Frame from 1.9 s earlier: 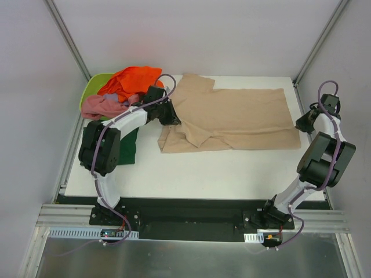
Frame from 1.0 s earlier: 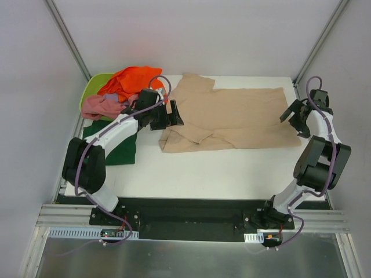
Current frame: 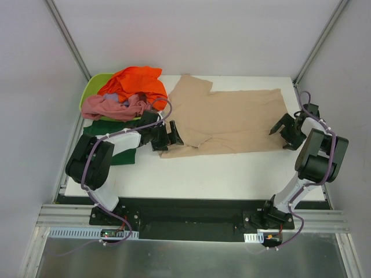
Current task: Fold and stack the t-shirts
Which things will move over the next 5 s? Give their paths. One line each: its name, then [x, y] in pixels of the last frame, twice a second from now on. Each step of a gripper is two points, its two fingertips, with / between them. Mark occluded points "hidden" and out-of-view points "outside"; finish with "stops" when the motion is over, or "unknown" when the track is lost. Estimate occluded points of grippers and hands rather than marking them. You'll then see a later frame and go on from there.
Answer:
tan t-shirt: [225, 119] [221, 130] [216, 142] stops
robot's left gripper: [167, 149]/[182, 144] [160, 160]/[176, 155] [150, 171]/[166, 166] [148, 169]/[165, 164] [148, 174]/[164, 168] stops
robot's right gripper: [271, 134]/[285, 147] [268, 147]/[282, 160] [249, 153]/[267, 159] [191, 173]/[193, 153] [183, 177]/[179, 159] [182, 175]/[179, 162] [183, 174]/[180, 162] [188, 176]/[186, 164] [185, 170]/[185, 164] [188, 162]/[189, 160] [193, 161]/[194, 160]

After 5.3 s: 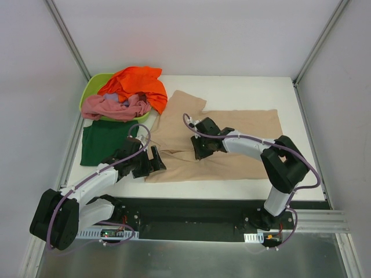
robot's left gripper: [148, 173]/[164, 168] [148, 173]/[164, 168] [148, 173]/[164, 168] [148, 173]/[164, 168] [147, 173]/[164, 168] [147, 173]/[164, 168] [147, 174]/[164, 168] [147, 174]/[164, 168] [143, 168]/[160, 162] [161, 157]/[179, 154] [165, 169]/[182, 166]
robot's right gripper: [196, 157]/[199, 156] [200, 154]/[201, 154] [186, 177]/[189, 166] [187, 176]/[188, 165] [189, 168]/[189, 166] [193, 156]/[194, 156] [197, 141]/[197, 141] [198, 140]/[212, 131] [238, 138]/[258, 140] [242, 155]/[259, 163] [248, 159]/[264, 170]

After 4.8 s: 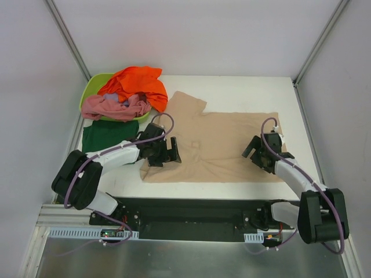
tan t-shirt: [215, 144] [218, 153] [219, 156] stops
robot's left gripper: [163, 165]/[181, 162] [165, 178]/[182, 174] [164, 177]/[181, 173] [168, 117]/[186, 114] [175, 92]/[193, 93] [174, 102]/[190, 100] [177, 106]/[185, 105] [180, 106]/[181, 106] stops
robot's right gripper: [245, 154]/[261, 165] [250, 164]/[266, 175] [252, 167]/[268, 179] [258, 136]/[277, 145] [259, 135]/[278, 142] [256, 138]/[275, 145] [255, 139]/[273, 147] [255, 141]/[273, 149] [258, 133]/[277, 141] [272, 116]/[288, 124] [275, 120]/[288, 127]

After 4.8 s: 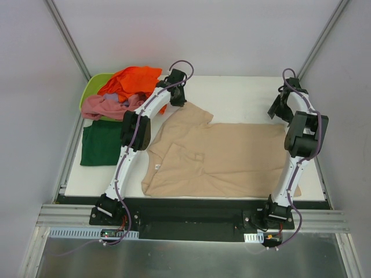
tan t-shirt: [220, 156] [220, 157] [220, 157] [220, 158] [220, 160] [220, 163] [221, 166] [221, 169] stops
robot's left gripper: [183, 106]/[183, 106] [183, 106]/[183, 106] [183, 107]/[183, 107] [187, 117]/[188, 117] [186, 127]/[187, 127] [179, 136]/[180, 136] [173, 136]/[174, 136] [167, 147]/[167, 147] [166, 160]/[167, 159] [167, 167]/[167, 167] [166, 174]/[166, 174]
robot's right gripper: [274, 118]/[289, 126] [275, 123]/[285, 128] [280, 126]/[281, 127] [278, 125]/[278, 126] [276, 136]/[276, 136] [278, 139]/[279, 139] [287, 139]/[287, 139] [292, 140]/[293, 140] [293, 141]/[293, 141] [292, 145]/[293, 145] [293, 151]/[293, 151]

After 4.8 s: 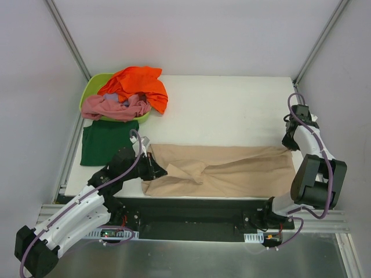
robot's left gripper: [167, 172]/[167, 172] [166, 177]/[166, 177] [164, 177]/[165, 176] [163, 174]/[164, 174] [163, 174]/[164, 174] [164, 175]/[164, 175] [166, 183]/[167, 183] [162, 191]/[172, 191] [160, 180]/[174, 178] [159, 172]/[175, 168] [158, 172]/[170, 169]
robot's right gripper: [292, 149]/[293, 149] [286, 154]/[297, 159] [234, 146]/[249, 145] [197, 187]/[203, 178] [195, 187]/[199, 180] [199, 182]/[199, 182] [205, 183]/[205, 183] [209, 190]/[214, 175] [204, 171]/[218, 155] [219, 160]/[237, 159] [221, 163]/[239, 163]

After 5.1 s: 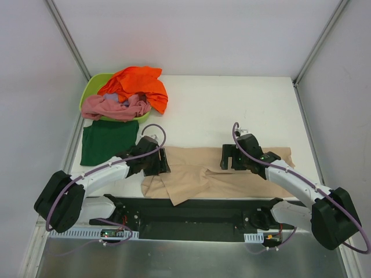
tan t-shirt: [220, 173] [220, 173] [220, 173] [219, 172] [219, 171] [220, 171] [230, 157] [216, 153] [206, 150] stops
robot's left gripper: [159, 173]/[170, 171] [160, 170]/[167, 169] [163, 166]/[164, 166] [159, 161]/[159, 161] [146, 163]/[165, 158] [169, 164]/[186, 161] [199, 116]/[213, 110] [214, 101]/[223, 92] [212, 96]/[220, 87] [211, 86]/[220, 82] [169, 130]/[184, 128]
robot's right gripper: [221, 164]/[239, 164] [221, 165]/[239, 165] [221, 166]/[239, 166] [222, 166]/[240, 166] [230, 163]/[248, 164] [236, 159]/[254, 163] [233, 161]/[250, 167] [201, 176]/[218, 177] [193, 173]/[210, 171] [206, 149]/[225, 148] [198, 138]/[216, 137]

